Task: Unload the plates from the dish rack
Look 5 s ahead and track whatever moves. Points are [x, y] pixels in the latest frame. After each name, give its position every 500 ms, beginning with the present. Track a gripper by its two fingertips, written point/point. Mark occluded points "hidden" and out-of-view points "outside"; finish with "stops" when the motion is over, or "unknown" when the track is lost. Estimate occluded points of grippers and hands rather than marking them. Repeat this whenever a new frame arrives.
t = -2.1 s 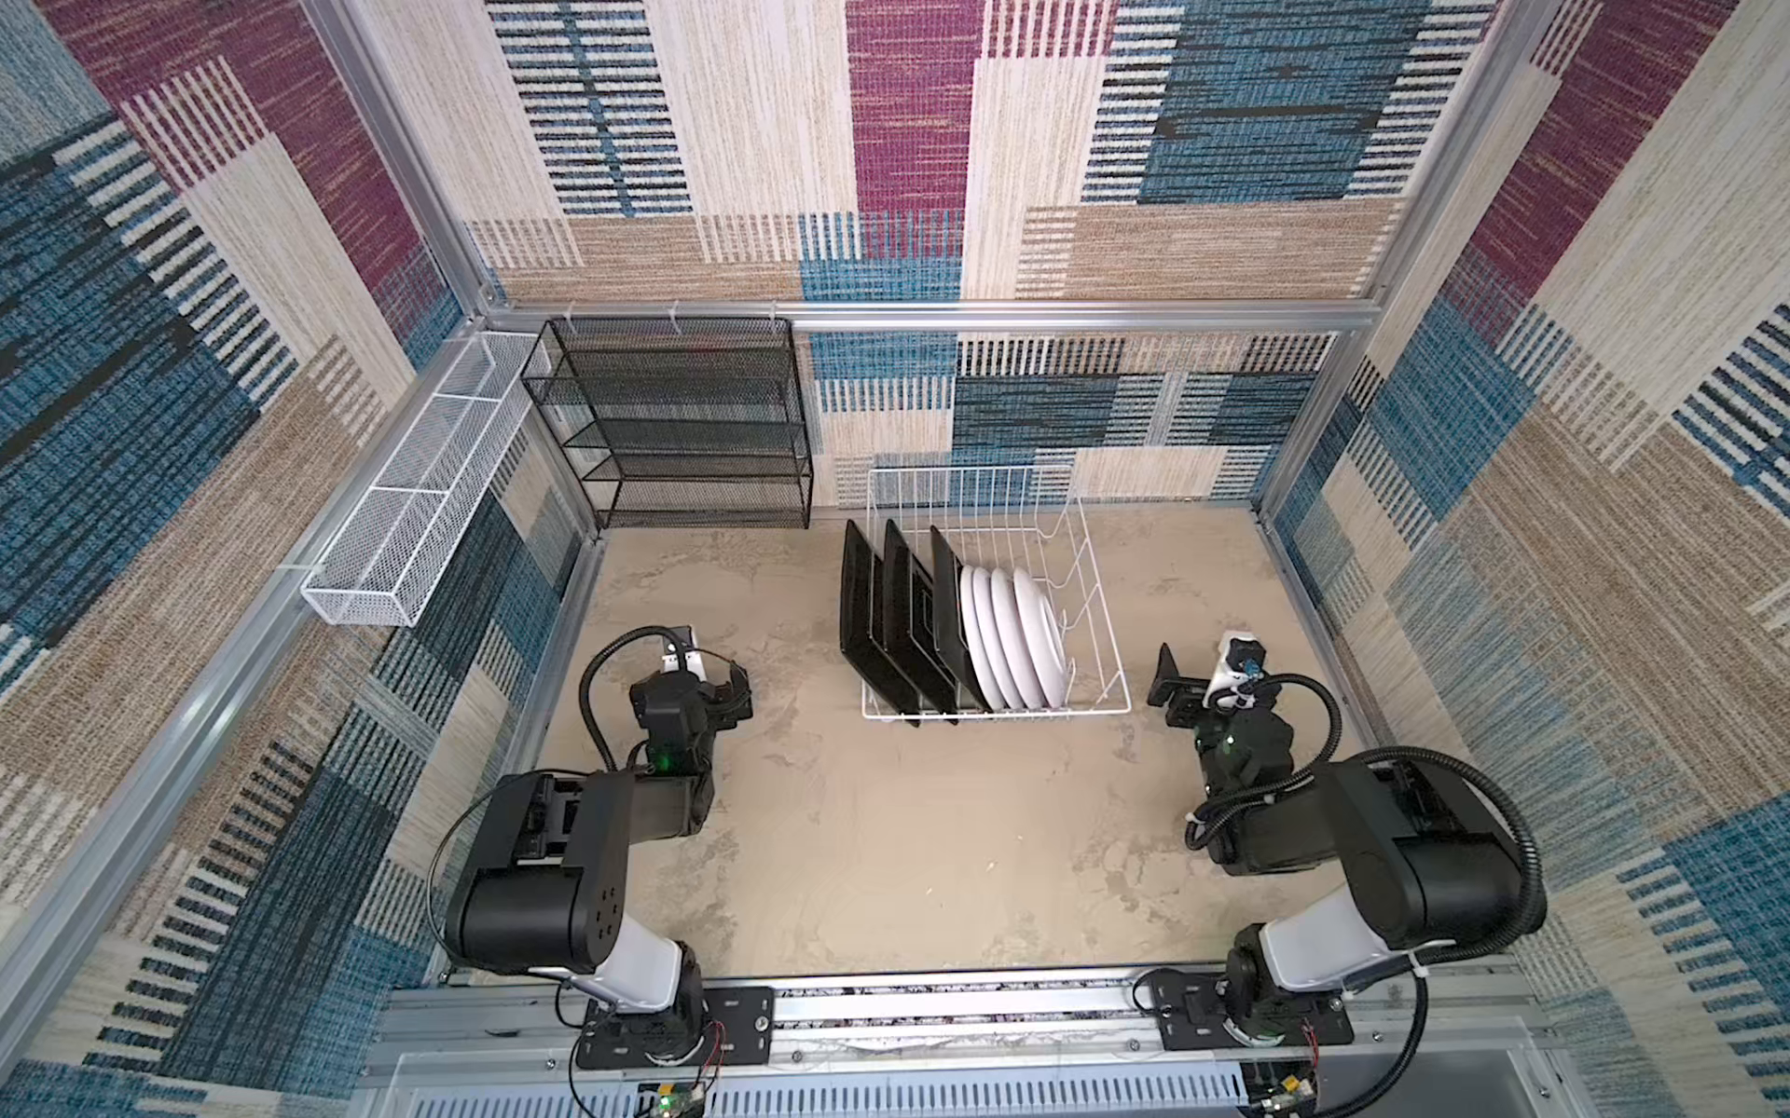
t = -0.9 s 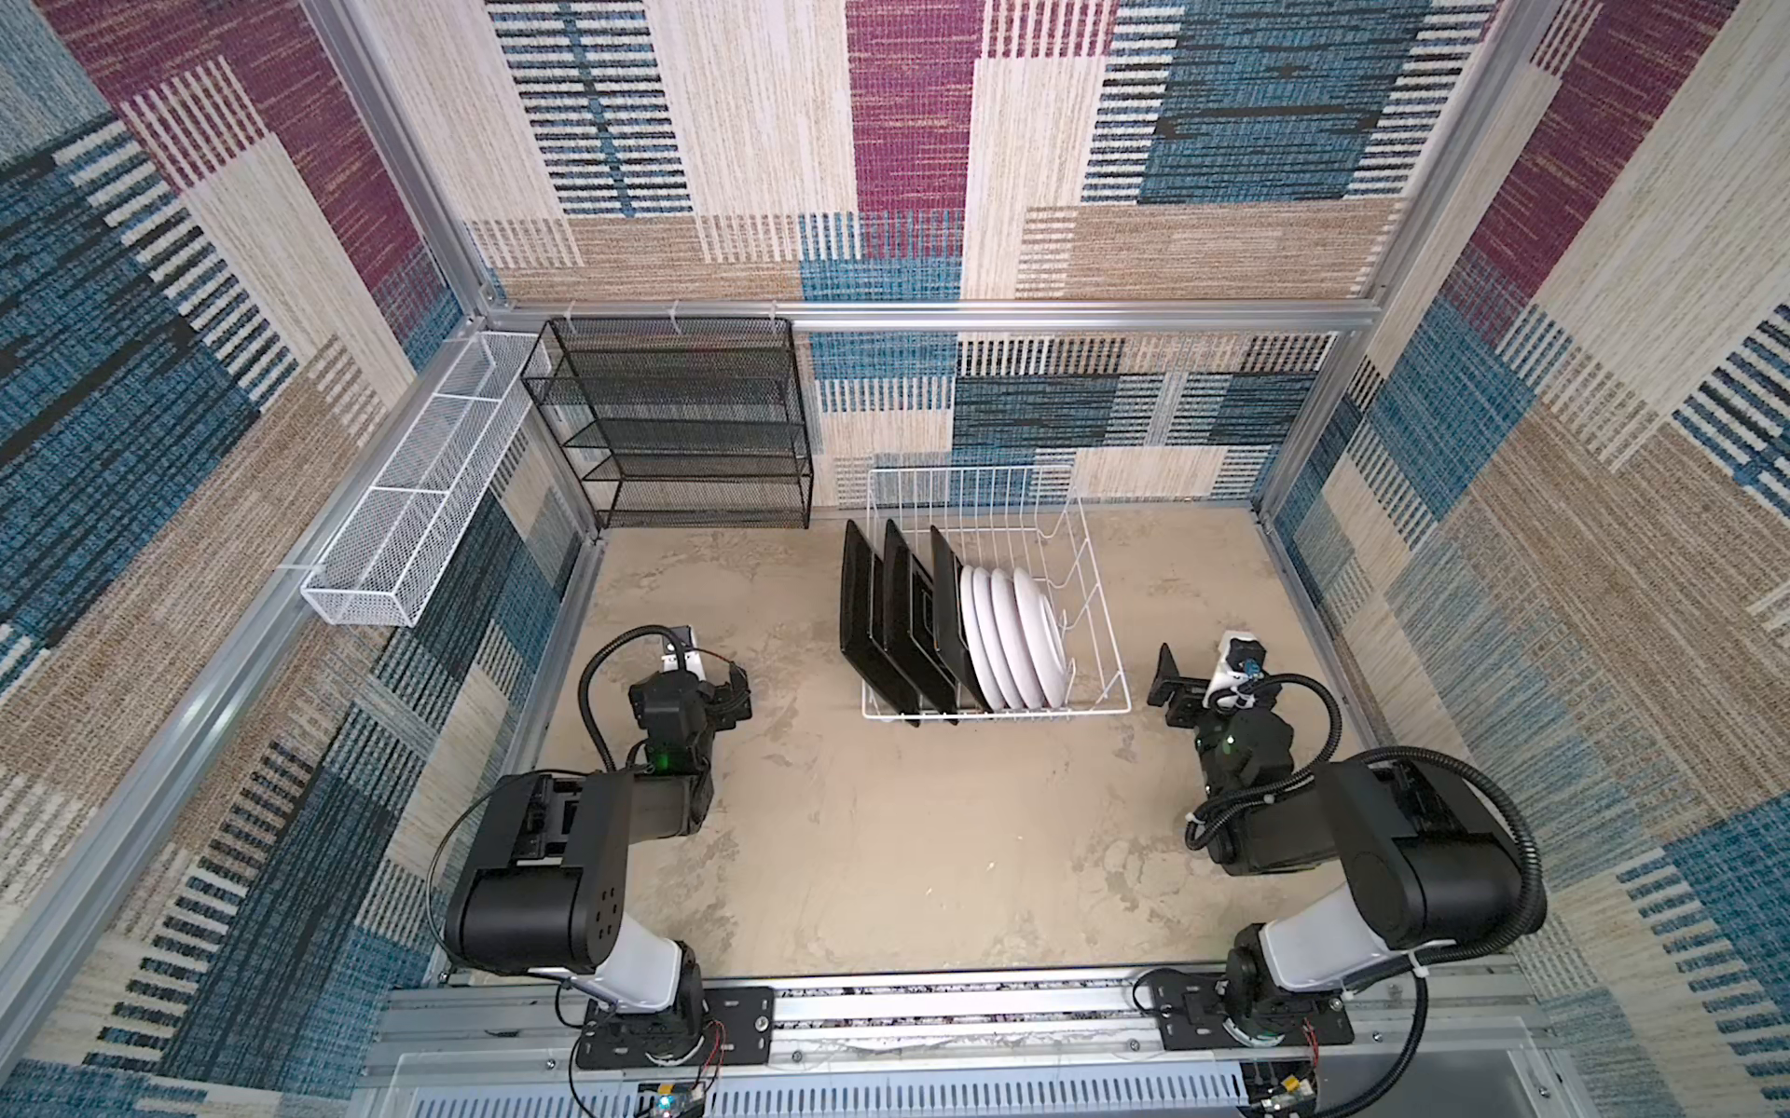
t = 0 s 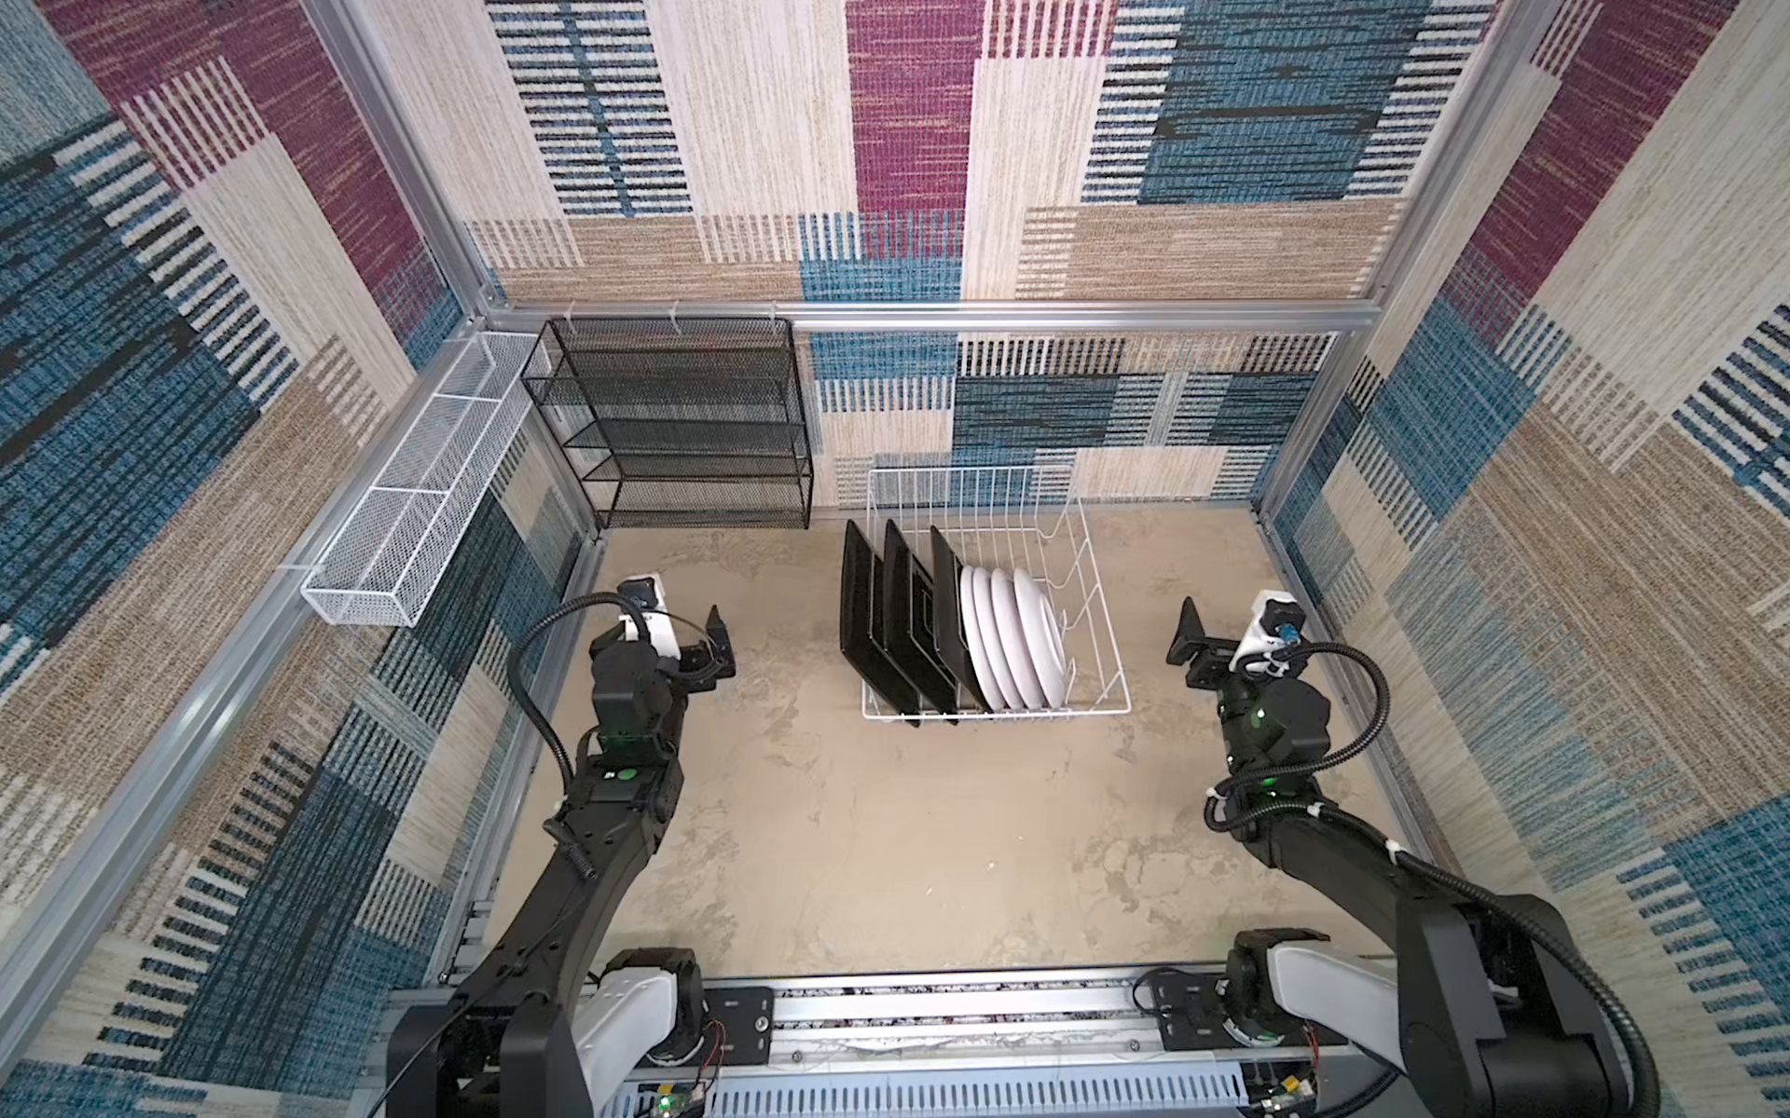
robot's left gripper: [633, 621]/[713, 611] [687, 581]/[761, 579] [783, 590]/[843, 587] [825, 611]/[874, 604] [836, 615]/[874, 609] [848, 612]/[880, 607] [856, 614]/[879, 610] [865, 614]/[882, 610] [868, 612]/[882, 608] [862, 613]/[872, 610] [857, 607]/[868, 604]
robot's right gripper: [1189, 600]/[1269, 611] [1166, 578]/[1243, 573] [1122, 597]/[1184, 575] [1115, 614]/[1173, 593] [1109, 615]/[1164, 596] [1107, 614]/[1162, 596] [1107, 615]/[1162, 597] [1111, 613]/[1167, 595] stops

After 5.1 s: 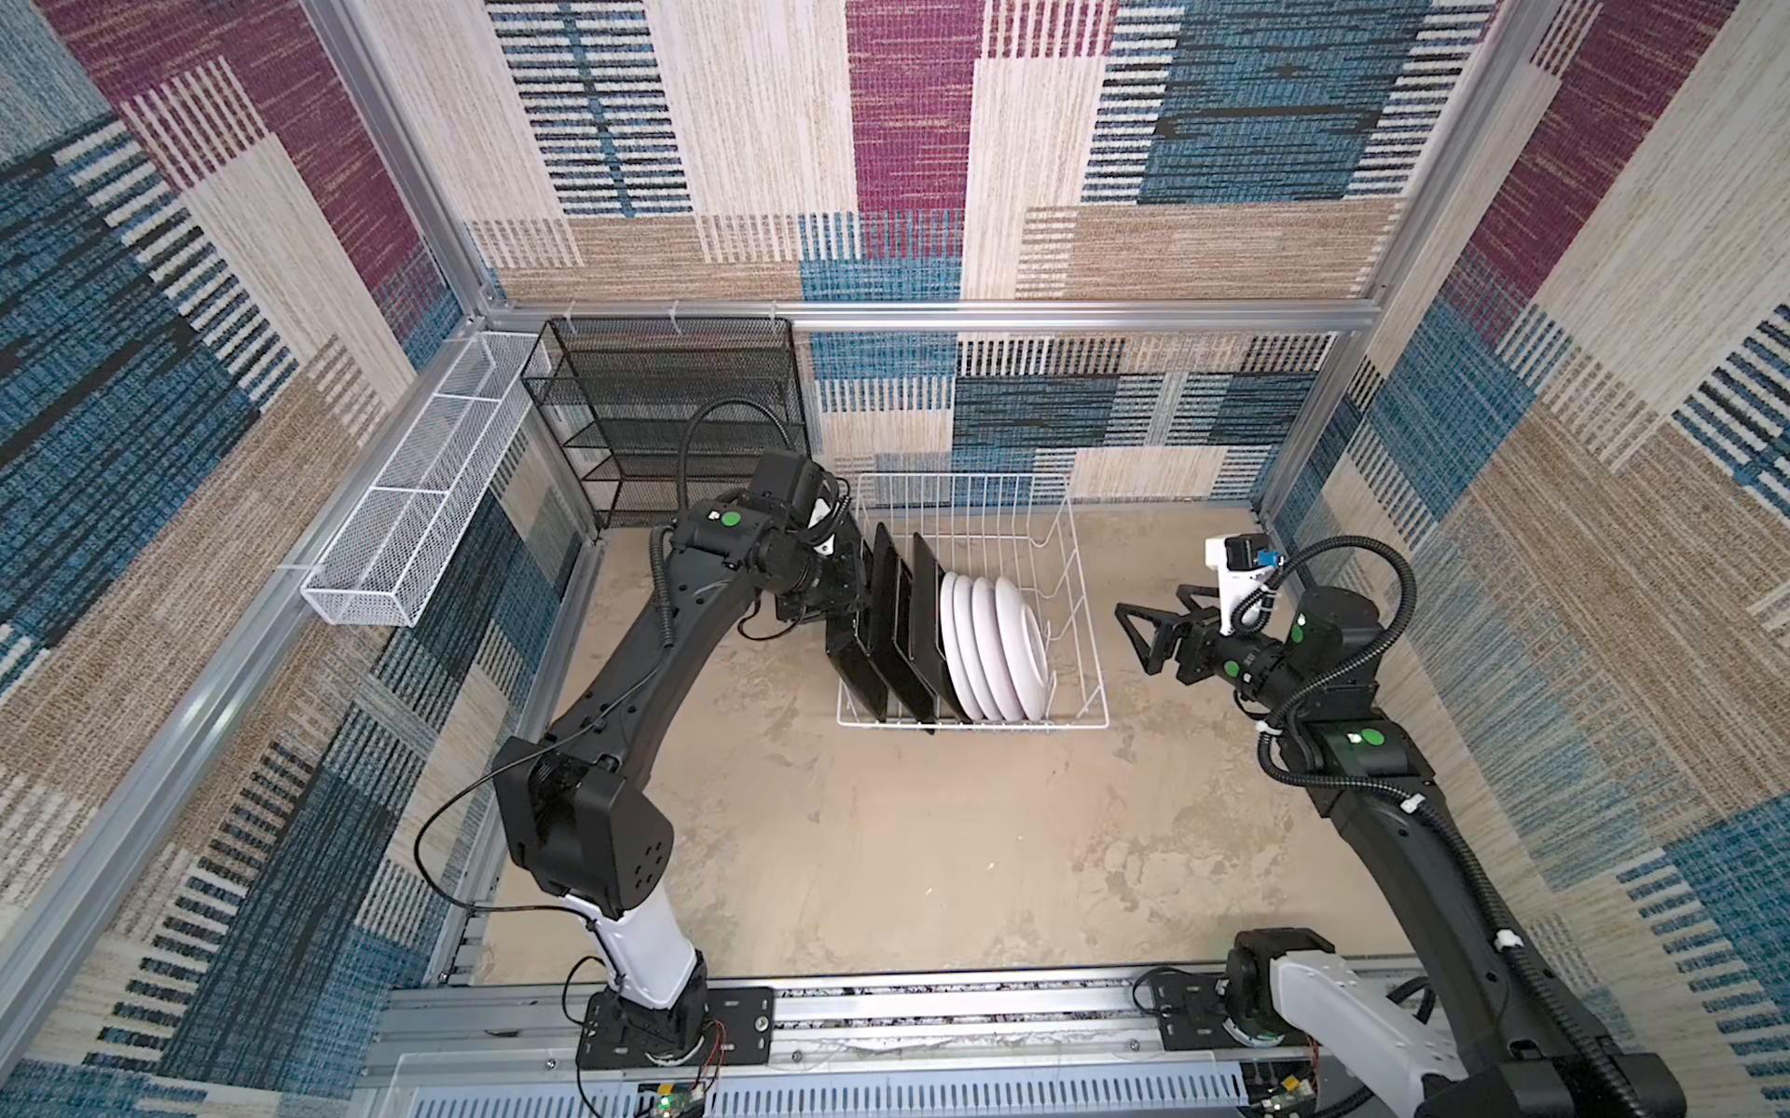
square floral plate: [853, 620] [833, 604] [810, 580] [795, 547] [827, 532] [890, 541] [929, 551] [941, 563] stops
robot's left gripper: [855, 602]/[867, 600] [832, 586]/[844, 583] [806, 567]/[818, 565] [790, 534]/[803, 535] [827, 557]/[838, 565] [870, 566]/[877, 578] [906, 585]/[909, 597] [920, 589]/[922, 601] stops
robot's right gripper: [1119, 608]/[1177, 591] [1120, 606]/[1178, 590] [1121, 605]/[1179, 588] [1114, 585]/[1164, 576] [1109, 539]/[1140, 550] [1092, 506]/[1107, 530] [1027, 525]/[1044, 550] [997, 543]/[1012, 566] [988, 552]/[997, 566] stops

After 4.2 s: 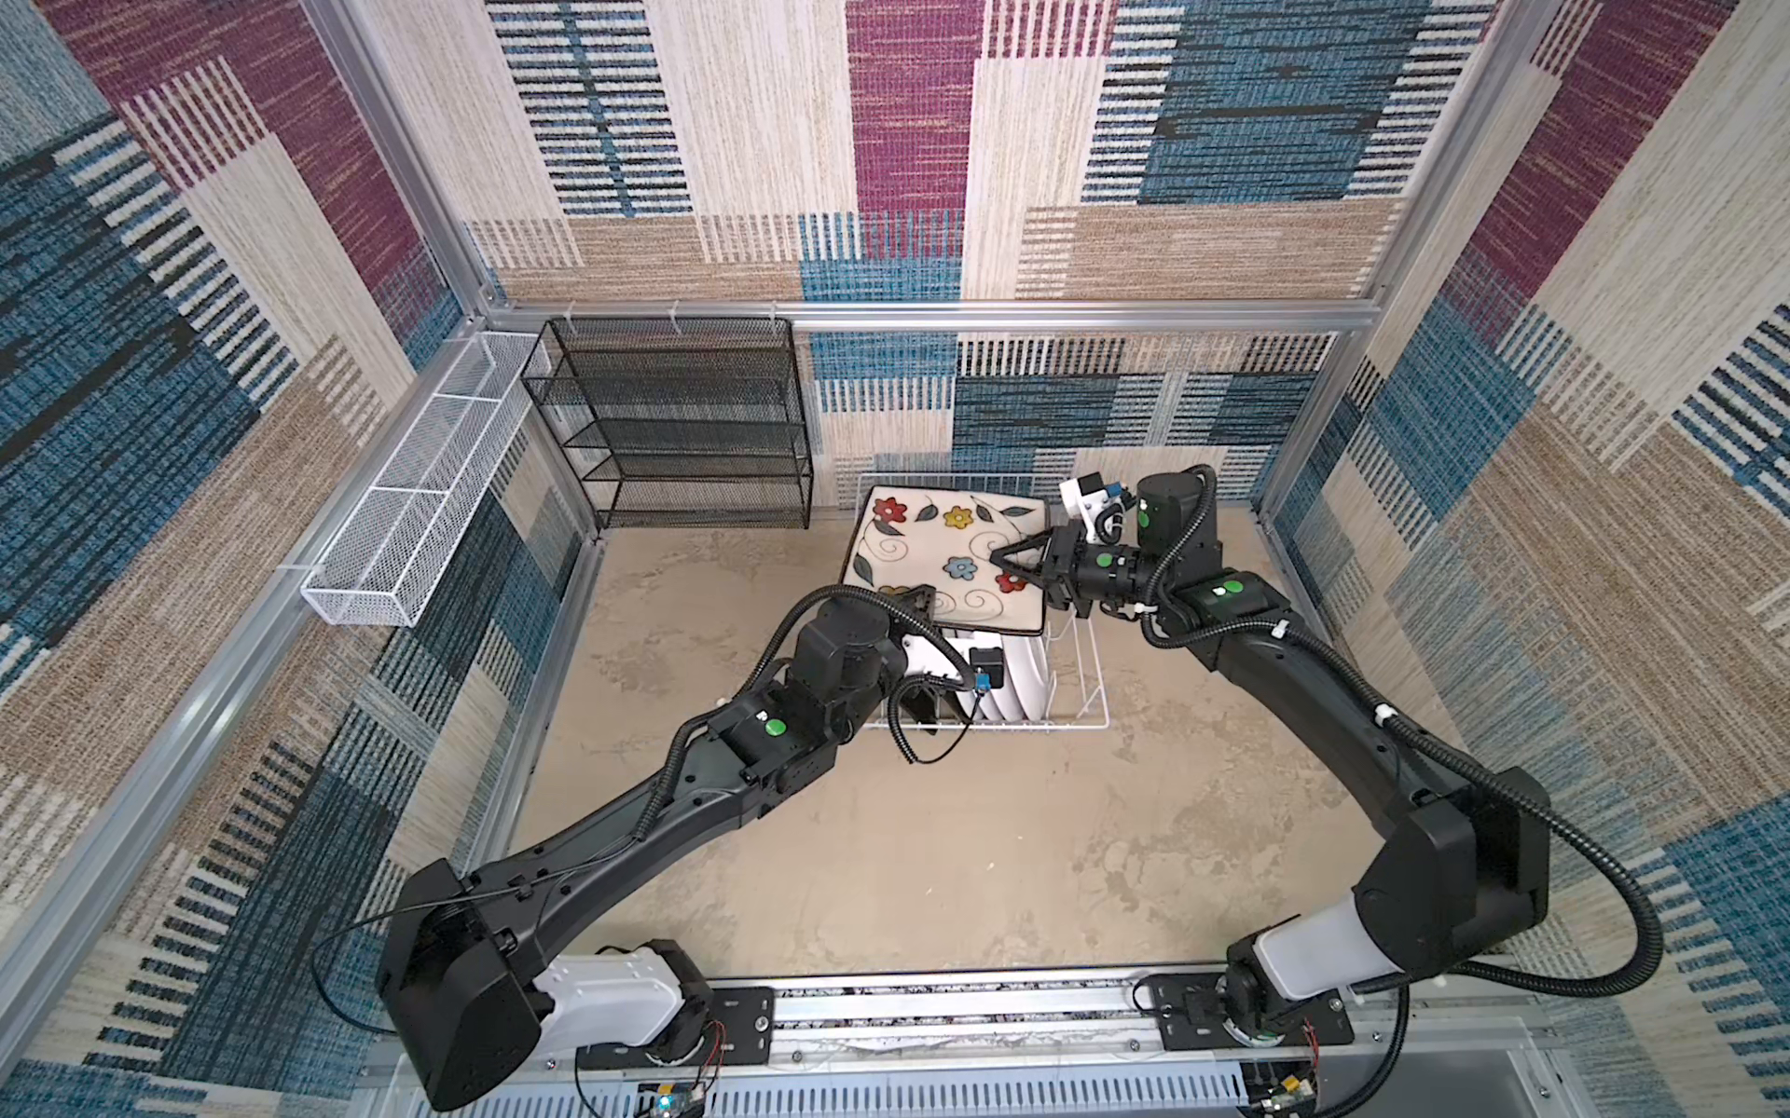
square floral plate: [945, 562] [946, 560] [947, 558] [956, 545] [1005, 510] [1011, 518] [1001, 522] [993, 525] stops
robot's left gripper: [930, 587]/[930, 599] [929, 590]/[930, 601] [930, 591]/[931, 602] [923, 551]/[938, 609] [893, 552]/[937, 622] [826, 498]/[908, 534] [847, 535]/[903, 524] [896, 556]/[933, 536] [922, 550]/[938, 537] stops
robot's right gripper: [992, 556]/[998, 567] [985, 554]/[993, 568] [992, 560]/[993, 564] [1001, 536]/[1004, 543] [1053, 507]/[1056, 514] [1057, 518]/[1061, 524] [1050, 515]/[1052, 520] [1038, 516]/[1039, 521] [1031, 522]/[1033, 527] stops

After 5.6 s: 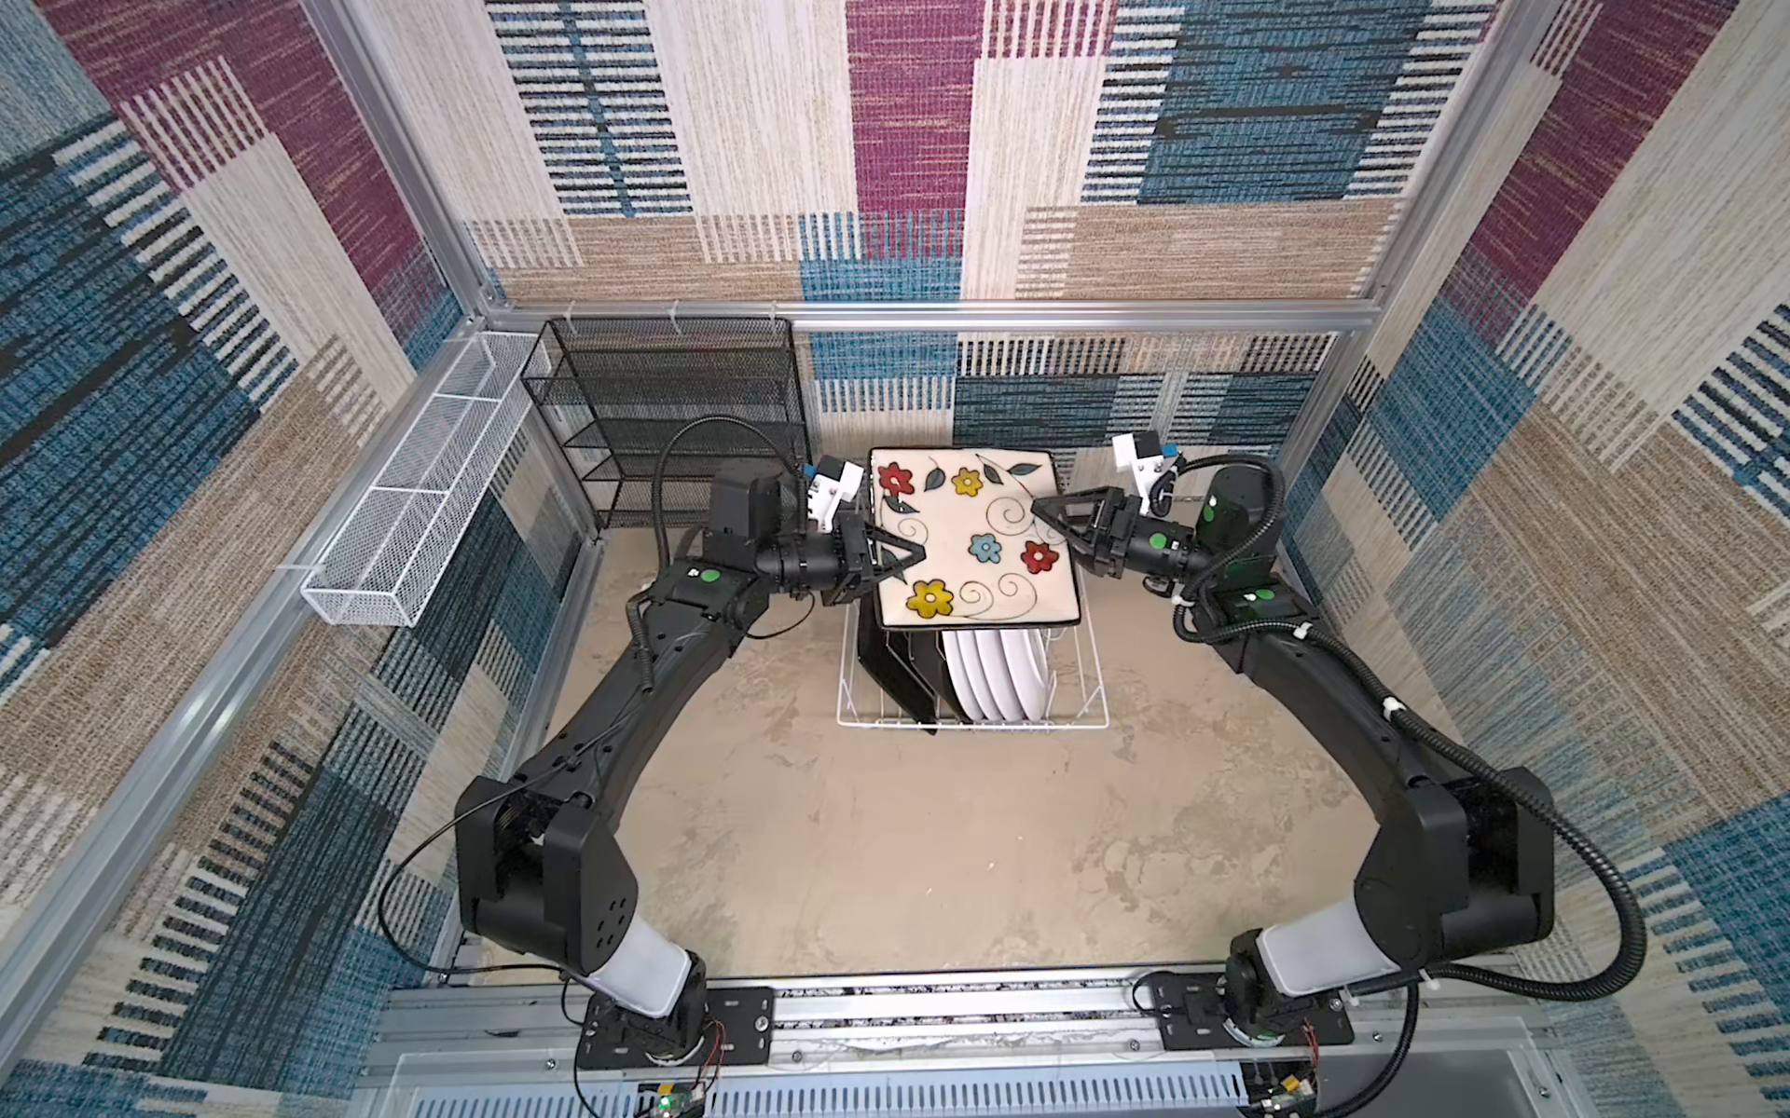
square floral plate: [971, 539] [921, 511] [823, 517] [744, 574] [722, 623] [733, 634] [744, 638] [746, 643] [742, 643] stops
robot's left gripper: [918, 556]/[923, 551] [869, 529]/[875, 525] [766, 532]/[776, 529] [700, 583]/[712, 582] [687, 609]/[699, 610] [701, 630]/[711, 629] [705, 640]/[714, 638] [703, 648]/[710, 645] [700, 654]/[706, 650] [696, 666]/[706, 659] [674, 681]/[689, 673]
robot's right gripper: [1036, 504]/[1041, 523] [1057, 495]/[1088, 503] [1075, 560]/[1126, 537] [1050, 612]/[1103, 563] [1029, 620]/[1078, 568] [1014, 628]/[1061, 577] [1004, 623]/[1051, 576] [996, 619]/[1042, 576] [983, 605]/[1029, 563] stops

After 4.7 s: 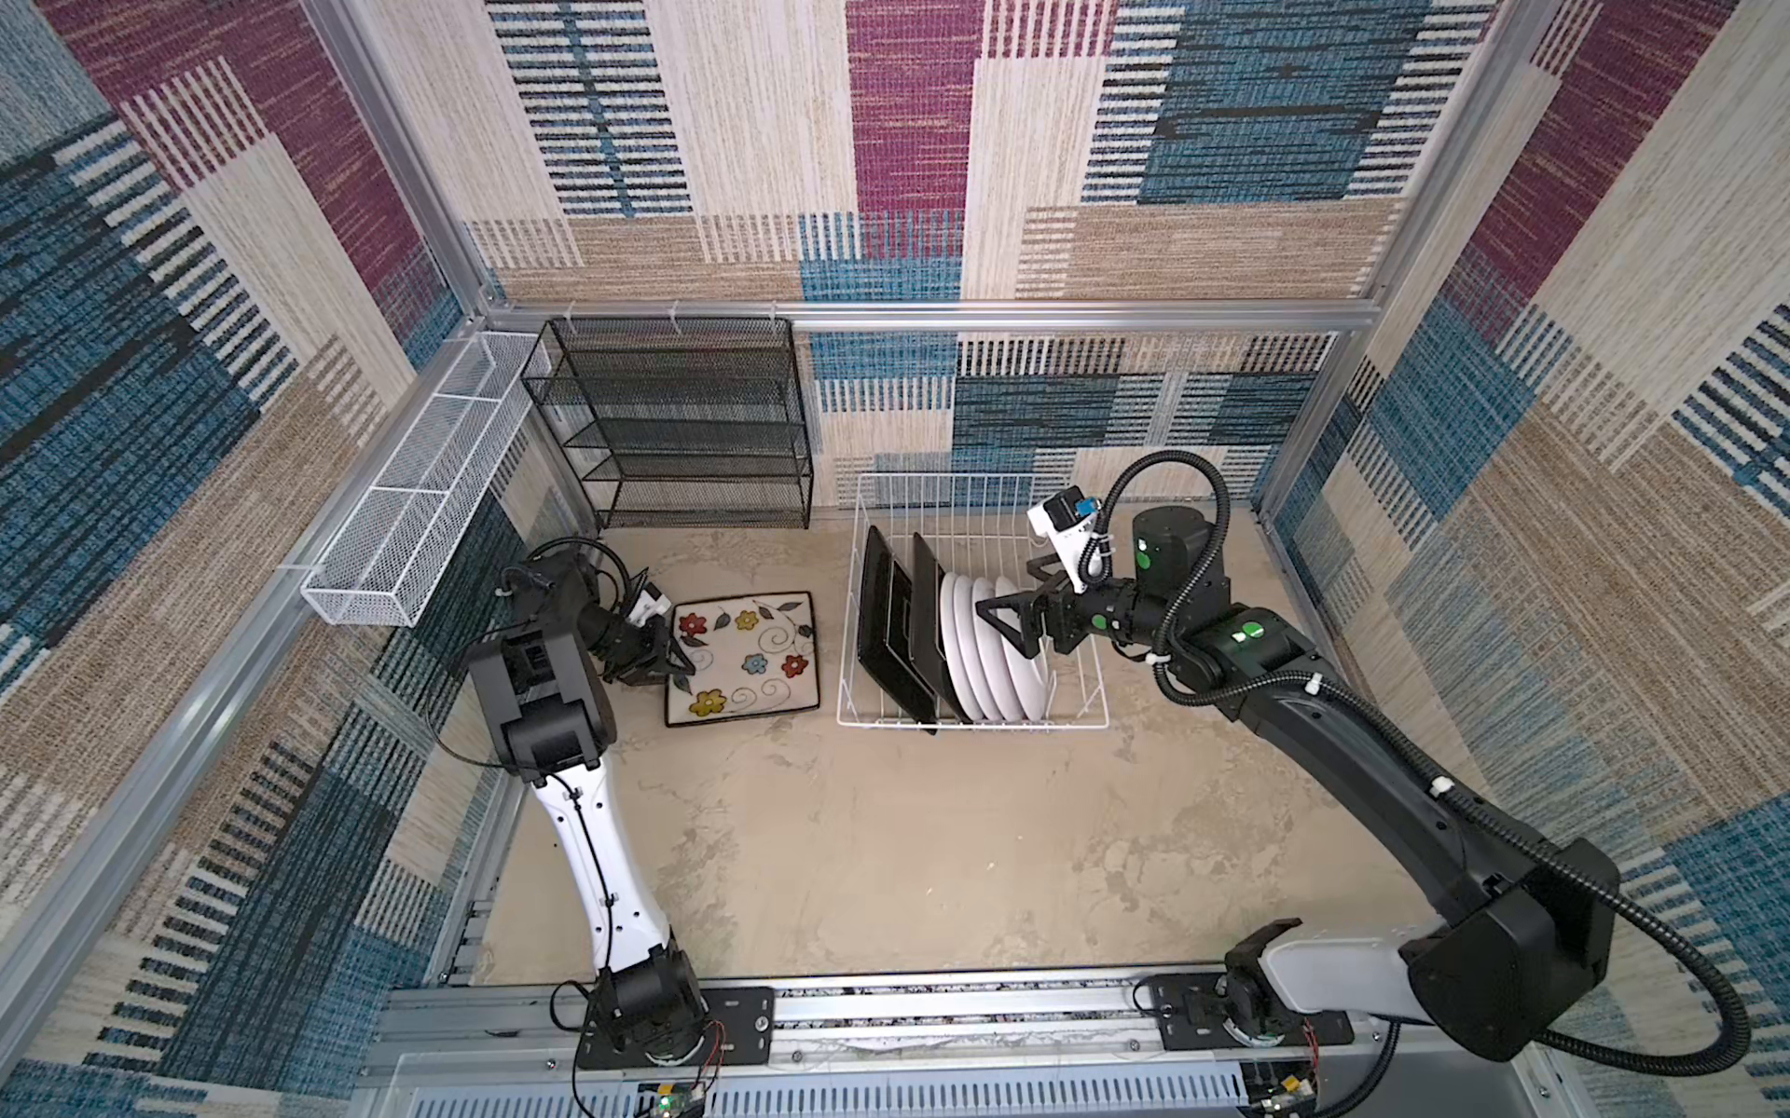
robot's left gripper: [681, 679]/[694, 672] [664, 680]/[689, 668] [638, 629]/[680, 616] [667, 566]/[721, 558] [746, 579]/[803, 578] [813, 609]/[866, 610] [850, 599]/[888, 598] [877, 601]/[906, 601] [884, 602]/[906, 602] stops
robot's right gripper: [978, 607]/[1027, 568] [980, 604]/[1031, 567] [1007, 601]/[1065, 567] [1014, 613]/[1072, 576] [1018, 627]/[1074, 593] [1016, 632]/[1072, 606] [1025, 633]/[1082, 609] [1034, 634]/[1091, 613] [1053, 649]/[1111, 632] [1047, 662]/[1104, 646] [1032, 655]/[1089, 633]

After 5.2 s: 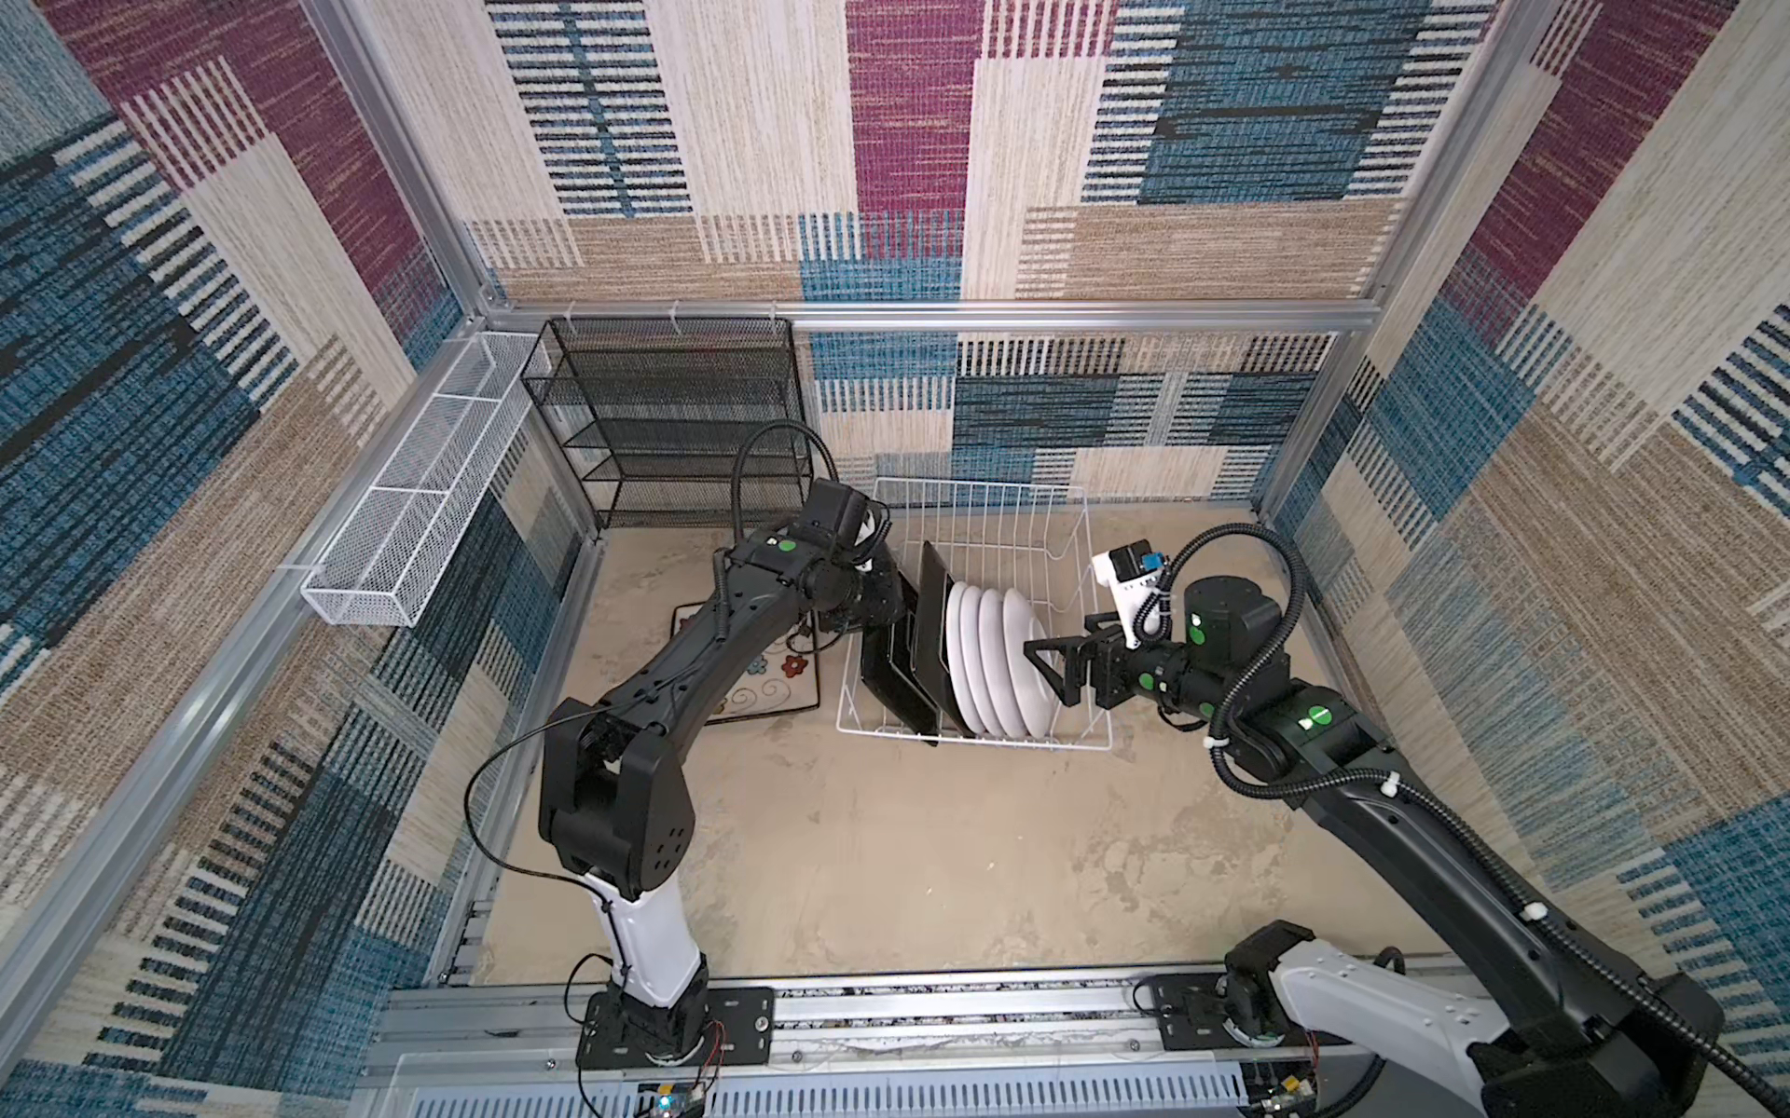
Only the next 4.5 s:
square floral plate: [898, 640] [907, 638] [913, 626] [903, 621] [887, 609] [866, 595] [838, 579] [814, 582] [845, 598] [882, 599]
robot's left gripper: [889, 615]/[902, 612] [895, 608]/[905, 604] [906, 585]/[914, 581] [901, 583]/[909, 580] [892, 562]/[901, 559] [869, 555]/[879, 553] [842, 543]/[852, 544] [827, 578]/[837, 583] [853, 616]/[861, 626] [890, 625]/[894, 636]
robot's right gripper: [1026, 647]/[1084, 623] [1028, 645]/[1088, 620] [1036, 643]/[1098, 617] [1037, 643]/[1100, 618] [1038, 639]/[1100, 614] [1035, 637]/[1097, 610] [1016, 614]/[1074, 597] [996, 567]/[1039, 572] [995, 539]/[1020, 564] [983, 540]/[1006, 573]

